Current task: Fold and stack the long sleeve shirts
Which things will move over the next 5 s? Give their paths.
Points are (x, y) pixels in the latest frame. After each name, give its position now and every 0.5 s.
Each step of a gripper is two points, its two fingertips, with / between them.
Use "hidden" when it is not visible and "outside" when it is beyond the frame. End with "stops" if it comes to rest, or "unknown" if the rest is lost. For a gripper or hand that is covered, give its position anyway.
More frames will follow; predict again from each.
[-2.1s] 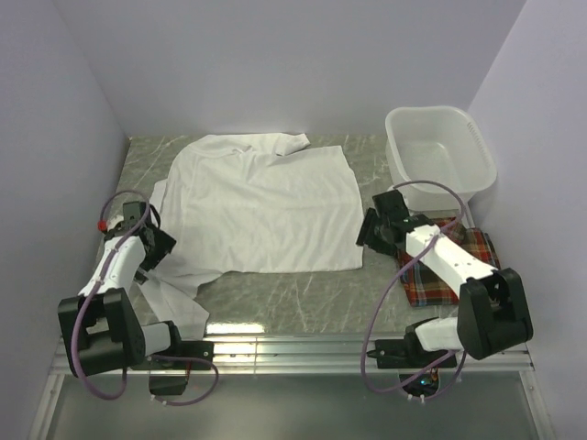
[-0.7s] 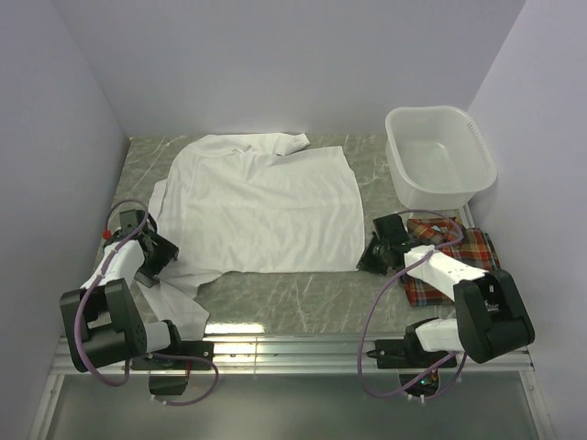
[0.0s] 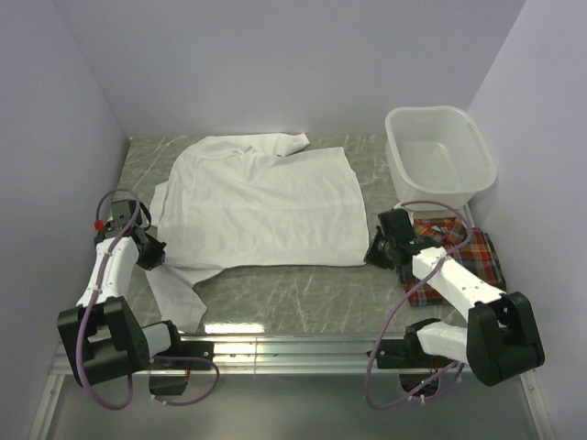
white long sleeve shirt: (252, 210) (251, 204) (251, 201) stops
robot's left gripper: (161, 262)/(161, 262) (157, 245)/(157, 245) (161, 226)/(162, 225) (162, 222)/(168, 215) (153, 203)/(175, 181) (160, 227)/(184, 207) (165, 230)/(188, 211) (165, 234)/(187, 216) (156, 224)/(179, 203) (163, 277)/(184, 254) (160, 288)/(176, 264)
robot's right gripper: (367, 259)/(367, 259) (363, 236)/(363, 236) (359, 230)/(359, 230) (358, 224)/(364, 226) (353, 206)/(365, 210) (347, 225)/(361, 229) (351, 221)/(351, 221) (356, 214)/(356, 214) (348, 202)/(365, 206) (322, 226)/(343, 226) (318, 232)/(339, 230)

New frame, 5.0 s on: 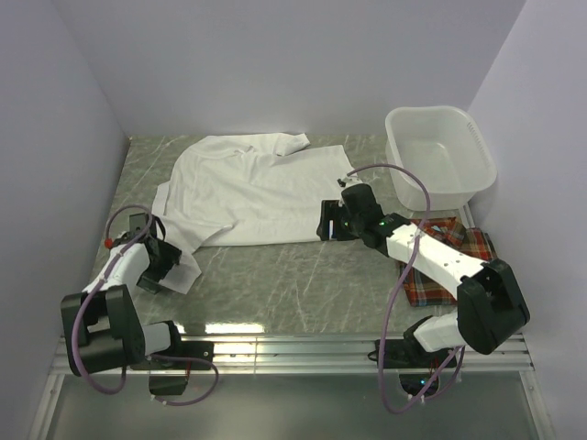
robot's left gripper: (160, 288)/(176, 264) (169, 275)/(169, 275) (187, 220)/(187, 220) (229, 184)/(229, 184) (259, 165)/(259, 165) (266, 142)/(266, 142) (244, 125)/(244, 125) (226, 117)/(226, 117) (203, 105)/(203, 105) (214, 127)/(214, 127) (248, 142)/(248, 142)
robot's right gripper: (318, 232)/(339, 230) (317, 233)/(337, 232) (295, 236)/(314, 228) (287, 231)/(306, 221) (303, 232)/(323, 224) (309, 228)/(330, 223) (315, 227)/(335, 225) (320, 228)/(338, 228) (319, 230)/(336, 231) (328, 227)/(344, 230) (328, 226)/(343, 229)

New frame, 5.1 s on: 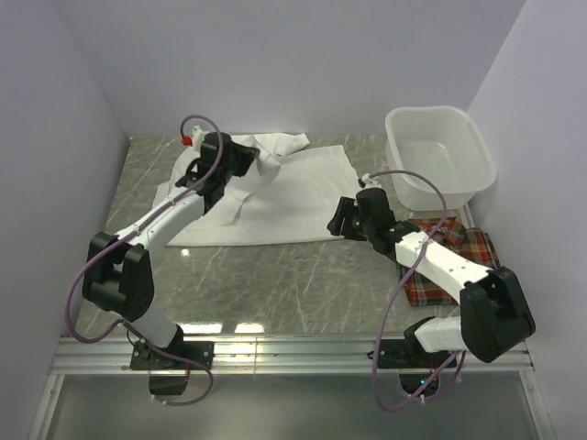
robot's left gripper: (256, 150)/(256, 150) (268, 173)/(268, 172) (220, 137)/(220, 136) (256, 205)/(263, 190) (216, 223)/(234, 201) (177, 221)/(190, 204) (176, 230)/(187, 216) stops
robot's right gripper: (329, 226)/(344, 229) (328, 227)/(343, 228) (324, 229)/(339, 230) (320, 233)/(335, 232) (309, 236)/(325, 236) (287, 239)/(300, 244) (273, 241)/(284, 248) (266, 249)/(277, 258) (266, 245)/(274, 253) (272, 250)/(272, 250) (277, 247)/(277, 247)

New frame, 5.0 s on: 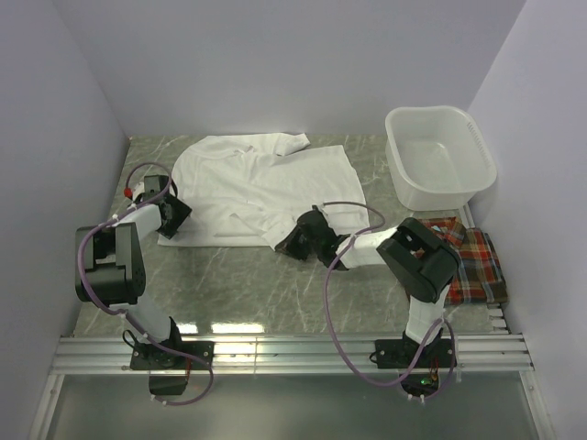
robot's right gripper: (277, 247)/(277, 247) (270, 239)/(281, 248) (274, 243)/(277, 246) (279, 244)/(279, 244) (274, 229)/(274, 229) (280, 251)/(282, 252) (278, 245)/(284, 249) (281, 238)/(288, 243) (287, 241)/(287, 241) (292, 220)/(292, 220) (300, 196)/(300, 196)

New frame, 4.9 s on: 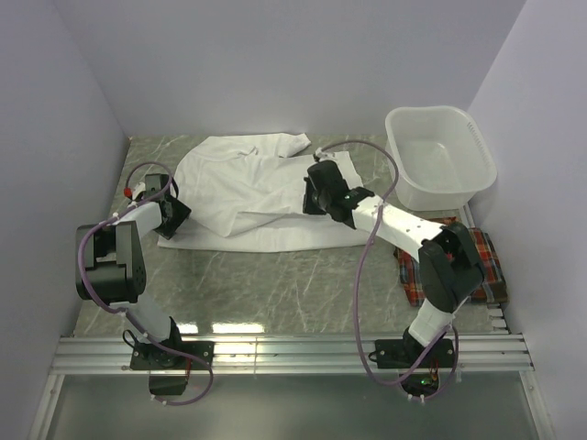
robot's left gripper: (174, 232)/(185, 218) (174, 232)/(185, 218) (174, 233)/(185, 218) (173, 234)/(184, 219) (172, 234)/(184, 219) (172, 234)/(184, 218) (162, 224)/(178, 199) (199, 209)/(208, 196) (197, 229)/(202, 218) (187, 227)/(194, 211) (206, 243)/(208, 239)
robot's right gripper: (305, 205)/(305, 205) (275, 156)/(275, 156) (301, 207)/(301, 207) (328, 211)/(328, 211) (336, 216)/(336, 216) (344, 230)/(344, 230) (341, 226)/(350, 226) (318, 199)/(328, 202) (323, 219)/(331, 223) (284, 213)/(292, 216) (224, 243)/(226, 244)

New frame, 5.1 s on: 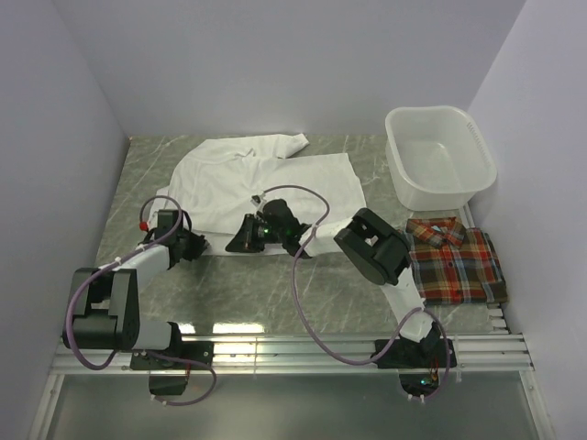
white long sleeve shirt: (260, 201) (260, 201) (260, 201) (260, 201) (260, 202) (260, 203) (260, 203) (260, 203) (259, 204) (259, 218) (260, 244)
robot's left gripper: (205, 246)/(207, 243) (199, 247)/(200, 244) (194, 247)/(195, 244) (191, 248)/(192, 245) (184, 252)/(188, 244) (175, 252)/(178, 245) (159, 263)/(166, 242) (177, 222)/(195, 204) (188, 234)/(201, 225) (178, 255)/(195, 242) (172, 275)/(194, 255)
robot's right gripper: (227, 248)/(227, 248) (259, 250)/(259, 250) (309, 243)/(309, 243) (352, 242)/(352, 242) (368, 246)/(368, 246) (370, 246)/(370, 246) (374, 244)/(374, 244) (332, 213)/(341, 214) (320, 237)/(328, 236) (322, 262)/(330, 261) (327, 293)/(336, 291)

